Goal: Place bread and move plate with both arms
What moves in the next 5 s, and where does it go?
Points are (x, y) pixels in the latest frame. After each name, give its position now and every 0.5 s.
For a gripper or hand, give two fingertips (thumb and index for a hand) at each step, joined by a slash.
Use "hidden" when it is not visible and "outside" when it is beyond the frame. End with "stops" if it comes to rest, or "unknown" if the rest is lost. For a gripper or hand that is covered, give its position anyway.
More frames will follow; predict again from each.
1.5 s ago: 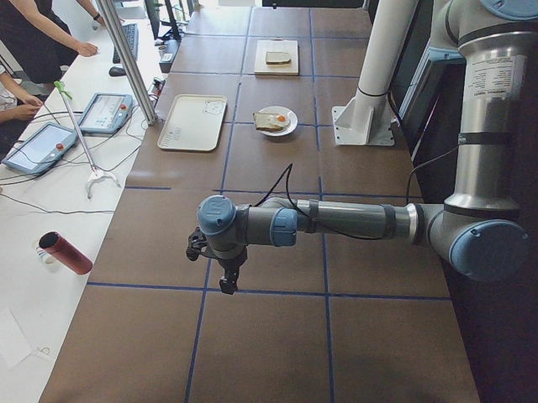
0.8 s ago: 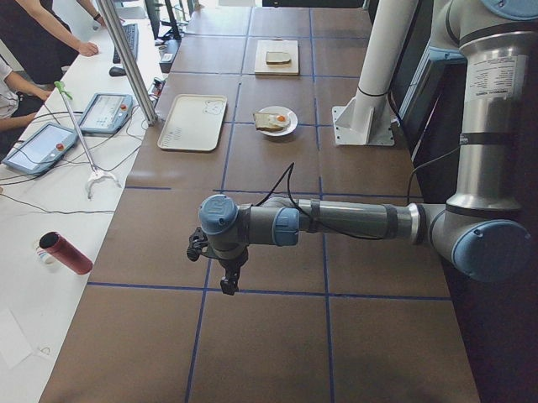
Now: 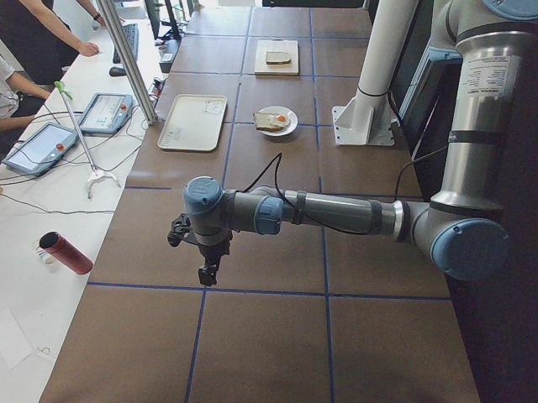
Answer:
plain bread slice: (278, 57) (278, 57) (278, 57) (278, 57) (278, 57) (278, 57) (278, 57) (278, 58) (278, 59) (276, 66) (271, 75)
hand of person in white on the left: (45, 97)/(51, 94) (43, 98)/(49, 96) (41, 99)/(48, 98) (39, 100)/(46, 100) (37, 104)/(45, 102) stops
hand of person in white on the right: (33, 116)/(36, 118) (34, 110)/(39, 113) (36, 104)/(41, 107) (48, 90)/(54, 94) (92, 55)/(99, 58) (102, 59)/(110, 63) (113, 63)/(121, 68) stops
robot's right gripper: (271, 13)/(271, 6) (268, 19)/(268, 14) (269, 36)/(270, 33) (273, 52)/(274, 49) (275, 57)/(276, 53) (275, 58)/(276, 55) (276, 59)/(276, 56) (276, 59)/(276, 58) (276, 58)/(276, 58) (276, 56)/(276, 56) (268, 58)/(268, 58)

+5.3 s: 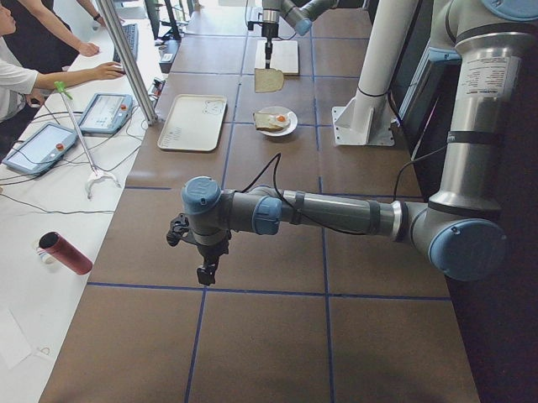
plain bread slice: (269, 80) (270, 97) (270, 110) (272, 113) (274, 115) stops
hand of person in black on the left: (96, 47)/(100, 52) (83, 41)/(88, 47) (79, 41)/(86, 46) (95, 52)/(102, 57) (112, 63)/(117, 68) (114, 65)/(120, 70) (113, 64)/(119, 69) (107, 63)/(112, 68) (101, 61)/(105, 66) (98, 58)/(102, 64) (97, 54)/(100, 60)
hand of person in white on the right: (116, 64)/(124, 69) (89, 49)/(97, 53) (66, 50)/(73, 52) (50, 81)/(56, 83) (35, 111)/(39, 114) (32, 117)/(36, 119) stops
robot's left gripper: (213, 282)/(225, 255) (213, 283)/(226, 255) (213, 282)/(225, 255) (213, 282)/(225, 255) (213, 282)/(225, 255) (212, 280)/(225, 253) (208, 266)/(222, 240) (220, 223)/(231, 199) (247, 185)/(251, 163) (265, 158)/(263, 136) (278, 141)/(273, 121)
robot's right gripper: (266, 69)/(266, 69) (269, 94)/(269, 94) (270, 105)/(270, 105) (274, 109)/(274, 109) (272, 108)/(272, 108) (269, 107)/(268, 106) (255, 88)/(254, 82) (251, 57)/(247, 48) (260, 25)/(254, 17) (277, 11)/(274, 5) (279, 10)/(276, 4)

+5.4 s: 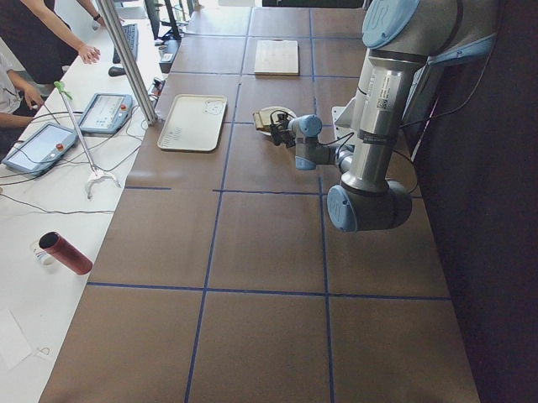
plain bread slice: (275, 117) (275, 117) (275, 117) (268, 111) (253, 101) (238, 90) (207, 98) (187, 104) (190, 108) (193, 112) (193, 112)
white round plate: (277, 121) (277, 121) (277, 121) (270, 116) (255, 105) (241, 95) (210, 102) (190, 109) (193, 114) (196, 118) (196, 118)
bread slice with fried egg: (271, 122) (271, 122) (271, 122) (263, 117) (249, 107) (234, 97) (203, 105) (183, 111) (186, 115) (189, 119) (189, 119)
robot's left gripper: (284, 142)/(278, 124) (282, 136)/(279, 127) (282, 136)/(280, 130) (282, 134)/(281, 133) (276, 120)/(275, 119) (243, 108)/(243, 107) (205, 112)/(205, 111) (199, 121)/(199, 120) (204, 123)/(204, 121) (207, 135)/(200, 118) (200, 155)/(196, 135)

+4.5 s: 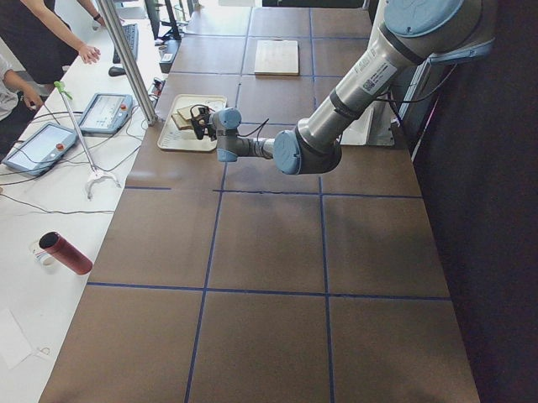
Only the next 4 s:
robot's left gripper: (207, 134)/(201, 118) (201, 152)/(196, 132) (183, 196)/(186, 174) (173, 260)/(186, 237) (179, 278)/(193, 252) (238, 287)/(248, 258) (249, 292)/(257, 263) (258, 301)/(264, 271) (257, 300)/(264, 270)

